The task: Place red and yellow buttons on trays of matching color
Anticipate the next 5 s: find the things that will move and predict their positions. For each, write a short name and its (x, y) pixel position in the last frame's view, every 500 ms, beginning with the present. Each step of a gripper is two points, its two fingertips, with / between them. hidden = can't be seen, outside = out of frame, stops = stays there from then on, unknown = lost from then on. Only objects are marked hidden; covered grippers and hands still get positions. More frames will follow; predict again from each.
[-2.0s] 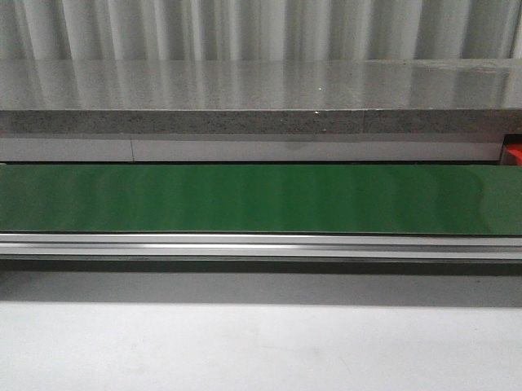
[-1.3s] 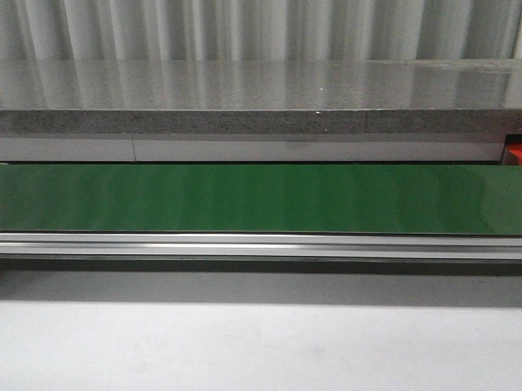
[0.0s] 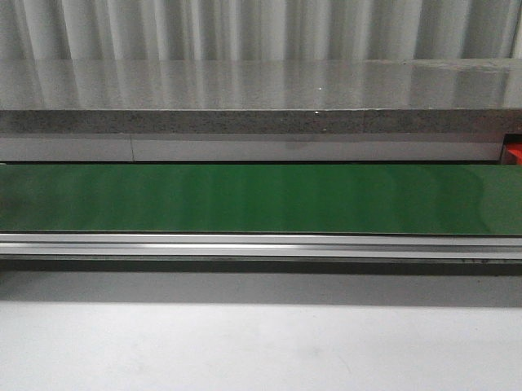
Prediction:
yellow mushroom push button: hidden hidden hidden (1, 187) (10, 172) (32, 171) (60, 171) (92, 171) (122, 171) (152, 171) (182, 171)

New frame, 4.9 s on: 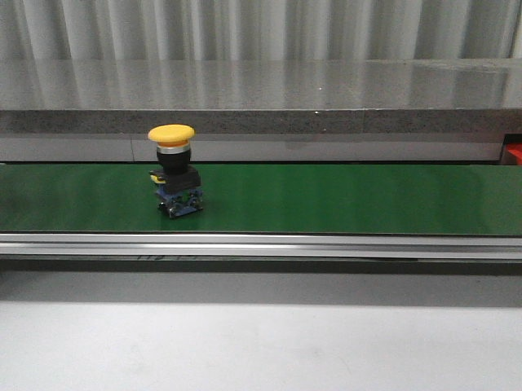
yellow mushroom push button: (175, 171) (208, 171) (241, 172) (272, 172) (303, 172) (335, 172) (366, 173) (398, 171) hidden hidden hidden
red mushroom push button: hidden hidden hidden hidden (16, 165) (44, 165) (71, 165) (99, 165) (126, 165) (158, 165) (187, 165)
robot's right gripper: outside outside outside outside outside outside (422, 110)/(475, 117) (380, 150)/(409, 151) outside outside outside

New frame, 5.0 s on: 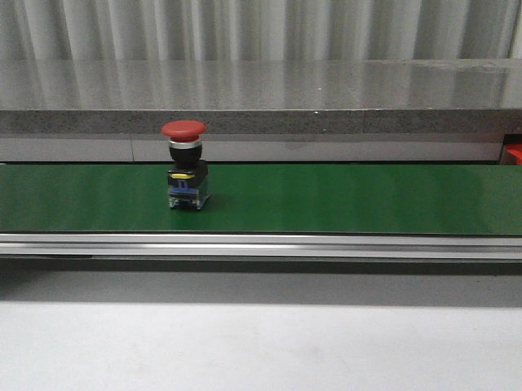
red mushroom push button: (187, 165) (217, 165) (247, 166) (280, 166) (313, 165) (347, 165) (401, 112) hidden hidden hidden hidden
robot's right gripper: outside outside outside outside (416, 141)/(459, 131) (339, 140)/(377, 129) (388, 107)/(410, 100) outside outside outside outside

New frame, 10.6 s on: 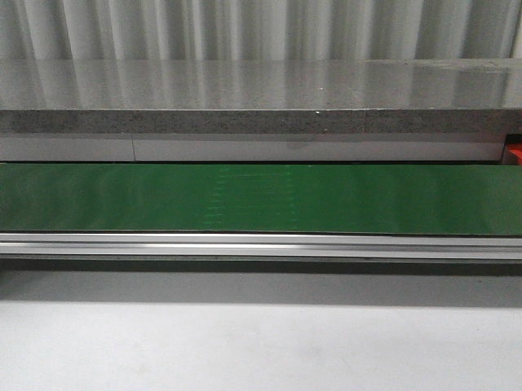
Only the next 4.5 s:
yellow mushroom push button: hidden hidden hidden (1, 181) (11, 170) (33, 169) (63, 169) (96, 169) (121, 170) (135, 170)

